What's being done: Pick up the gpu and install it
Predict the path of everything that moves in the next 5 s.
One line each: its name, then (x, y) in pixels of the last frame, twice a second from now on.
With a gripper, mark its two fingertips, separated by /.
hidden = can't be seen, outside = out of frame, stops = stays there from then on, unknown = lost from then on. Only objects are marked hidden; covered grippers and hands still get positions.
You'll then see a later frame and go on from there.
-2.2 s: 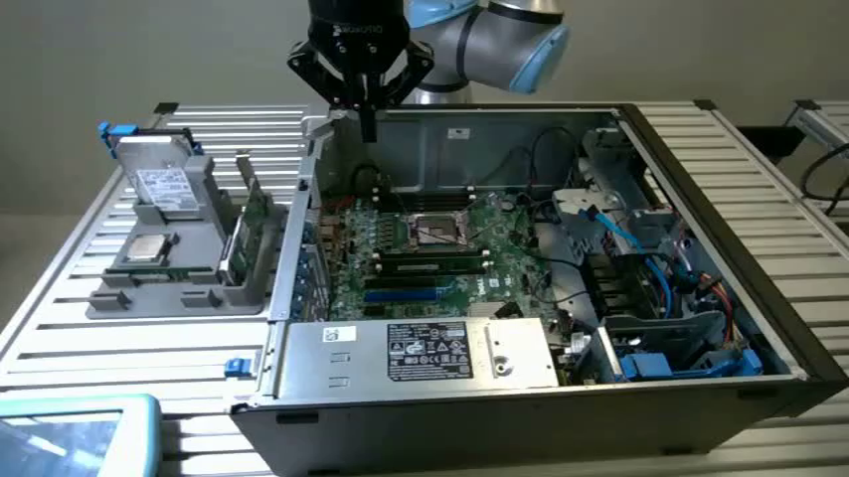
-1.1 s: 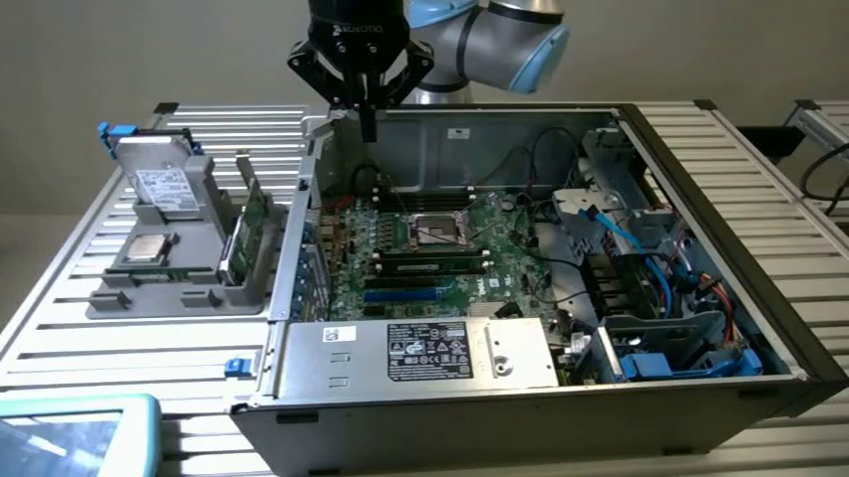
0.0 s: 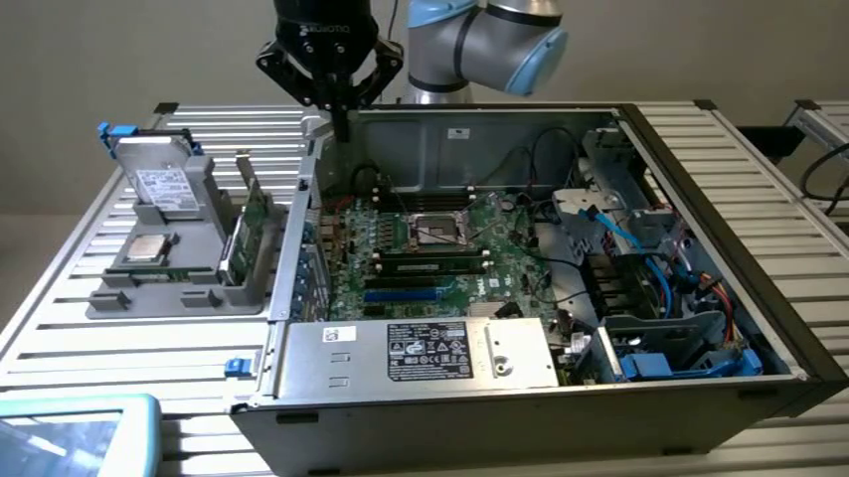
gripper: (340, 136)/(340, 136) (318, 136)/(317, 136) (296, 136)/(296, 136) (280, 137)/(279, 137) (261, 137)/(260, 137) (245, 138)/(244, 138) (231, 139)/(231, 139) (217, 139)/(217, 139) (205, 139)/(204, 139) (194, 138)/(194, 138) (189, 136)/(188, 136)

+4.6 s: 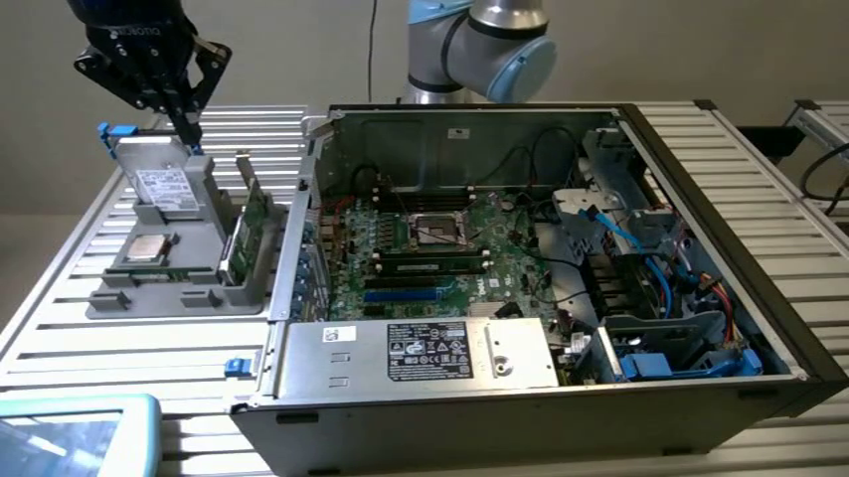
gripper: (193, 138)/(192, 138) (189, 136)/(188, 136) (189, 136)/(188, 136) (189, 136)/(188, 136) (189, 136)/(188, 136) (201, 136)/(176, 136) (202, 141)/(170, 141) (201, 147)/(169, 148) (203, 155)/(172, 155) (206, 161)/(175, 162) (208, 167)/(178, 167)

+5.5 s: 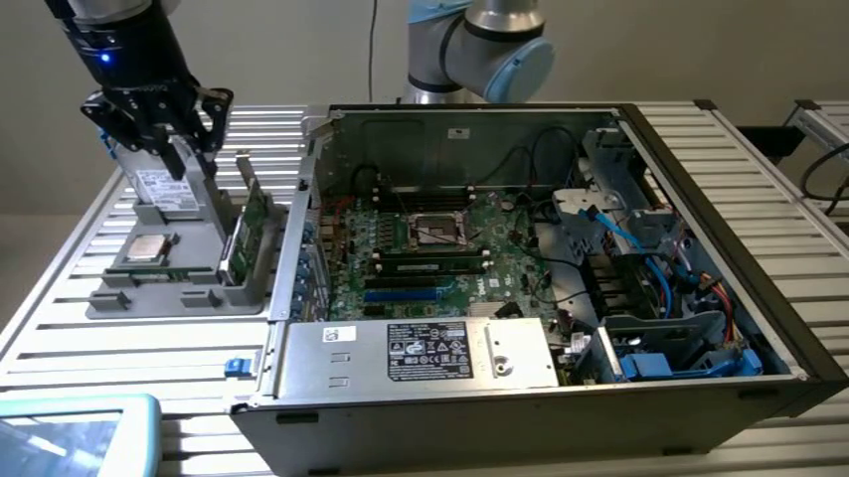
gripper: (210, 173)/(180, 174) (212, 180)/(183, 180) (218, 186)/(189, 186) (221, 191)/(193, 191) (224, 196)/(196, 197) (227, 199)/(199, 200) (233, 205)/(199, 206) (234, 213)/(200, 214) (237, 216)/(203, 217) (241, 220)/(207, 222) (243, 224)/(210, 225)

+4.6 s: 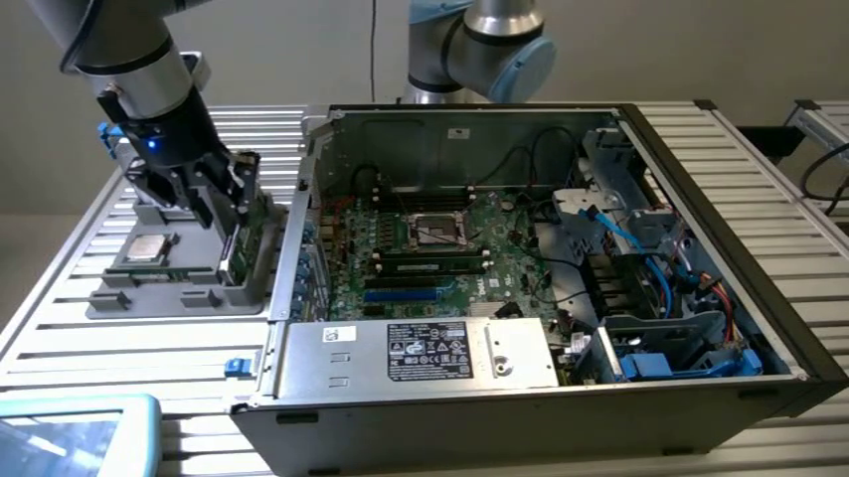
gripper: (241, 221)/(208, 222) (243, 225)/(210, 226) (246, 230)/(213, 230) (248, 232)/(216, 233) (250, 236)/(219, 236) (252, 238)/(221, 238) (251, 239)/(220, 238) (253, 238)/(222, 237) (253, 239)/(223, 239) (255, 239)/(224, 239) (249, 240)/(232, 240)

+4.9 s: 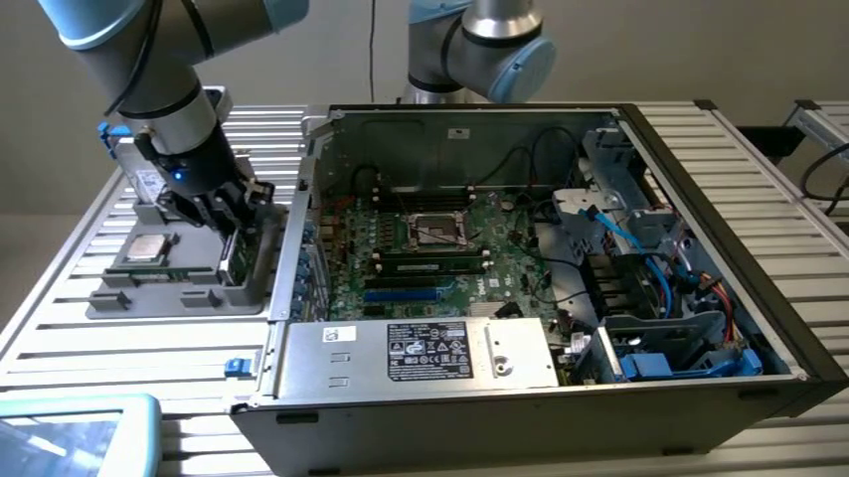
green graphics card: (245, 231) (243, 229) (241, 227) (238, 223) (232, 212) (228, 200) (223, 188) (218, 173) (212, 158) (212, 144) (215, 131)
gripper: (250, 240)/(231, 240) (247, 240)/(234, 240) (247, 238)/(233, 238) (243, 228)/(229, 228) (239, 218)/(225, 218) (235, 207)/(220, 207) (230, 193)/(215, 193) (224, 178)/(208, 178) (218, 163)/(202, 163) (217, 146)/(200, 146) (222, 129)/(205, 129)

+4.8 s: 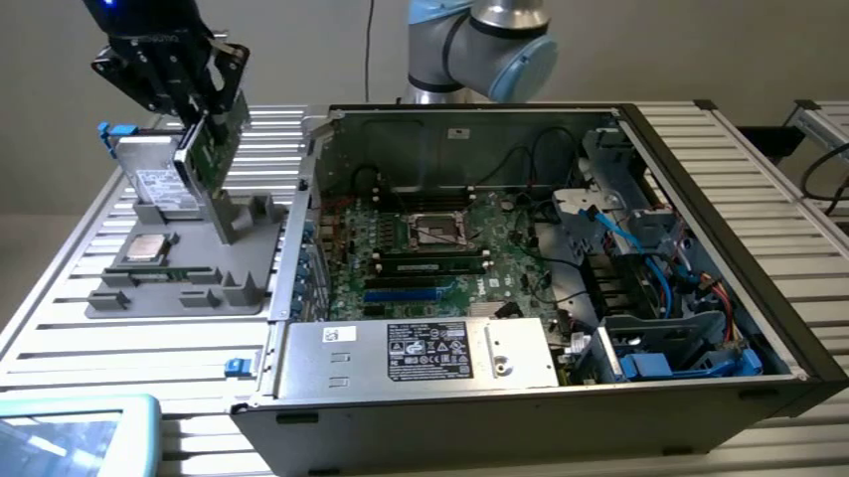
green graphics card: (212, 135) (219, 125) (226, 115) (236, 107) (257, 106) (280, 107) (302, 108) (323, 110) (345, 113) (366, 117) (389, 122)
gripper: (220, 136)/(203, 136) (227, 121)/(209, 121) (234, 112)/(216, 111) (244, 109)/(225, 108) (267, 108)/(248, 106) (290, 107)/(272, 106) (313, 106)/(295, 105) (336, 106)/(317, 105) (358, 109)/(339, 107) (378, 113)/(359, 112) (399, 118)/(380, 116)

